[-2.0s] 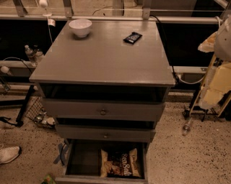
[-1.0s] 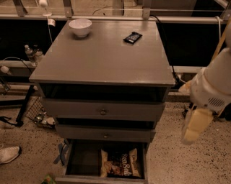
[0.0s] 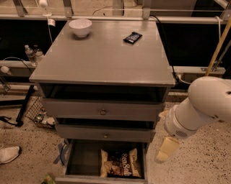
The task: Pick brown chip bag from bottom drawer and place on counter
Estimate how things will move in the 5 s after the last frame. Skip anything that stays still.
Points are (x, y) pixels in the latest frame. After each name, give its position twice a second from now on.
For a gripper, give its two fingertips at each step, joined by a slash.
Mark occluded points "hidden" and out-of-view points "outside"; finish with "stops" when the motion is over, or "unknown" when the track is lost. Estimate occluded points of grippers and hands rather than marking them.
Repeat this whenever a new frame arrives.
robot gripper with tan fingers: (159, 161)/(159, 115) (149, 171)/(151, 132) (139, 175)/(145, 141) (133, 174)/(141, 143) (131, 173)/(141, 144) (130, 172)/(140, 144) (129, 169)/(140, 143) (129, 168)/(141, 144) (129, 169)/(140, 146) (128, 169)/(138, 148) (127, 168)/(136, 149)

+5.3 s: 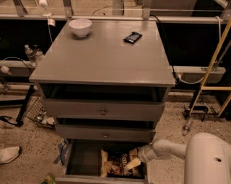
brown chip bag: (120, 164) (120, 164) (119, 164) (117, 165) (116, 166) (115, 166) (119, 162) (124, 159) (125, 158) (124, 160) (122, 158)
robot gripper with tan fingers: (126, 168)/(134, 149) (125, 168)/(132, 151) (124, 169)/(131, 153) (124, 169)/(130, 155) (124, 166)/(127, 158) (125, 163)/(126, 159) (127, 158)/(128, 155) (128, 156)/(129, 152) (127, 154)/(128, 150) (126, 155)/(126, 151) (124, 153)/(124, 149)

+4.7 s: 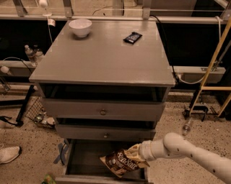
brown chip bag: (124, 161) (121, 156) (119, 150) (119, 145) (119, 144) (120, 136) (123, 125) (124, 121) (126, 105) (125, 91) (125, 83)
robot gripper with tan fingers: (126, 155)/(126, 152) (123, 151)/(122, 148) (120, 145)/(120, 142) (118, 139)/(118, 137) (118, 138)/(117, 135) (118, 131)/(117, 128) (121, 118)/(119, 115) (121, 113)/(120, 110) (122, 97)/(120, 93) (121, 80)/(119, 76) (121, 69)/(118, 65)

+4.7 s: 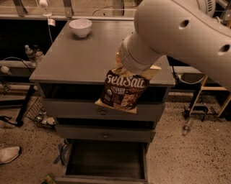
brown chip bag: (125, 86) (124, 81) (123, 69) (122, 57) (126, 55) (127, 56) (128, 57) (128, 58) (131, 62) (134, 65) (131, 63)
robot gripper with tan fingers: (122, 73)/(119, 69) (121, 67)/(118, 63) (118, 53)/(115, 48) (118, 39)/(114, 35) (124, 35)/(121, 31) (127, 37)/(124, 33) (130, 38)/(127, 34) (132, 39)/(128, 35) (138, 49)/(122, 25) (141, 56)/(117, 17) (135, 50)/(118, 23)

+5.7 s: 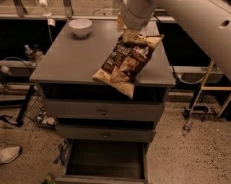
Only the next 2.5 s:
brown chip bag: (128, 60) (126, 54) (123, 49) (123, 49) (124, 50) (124, 51)
robot gripper with tan fingers: (126, 41)/(119, 31) (123, 31)/(119, 26) (120, 26)/(117, 22) (120, 26)/(117, 22) (126, 33)/(115, 14) (132, 40)/(113, 6)

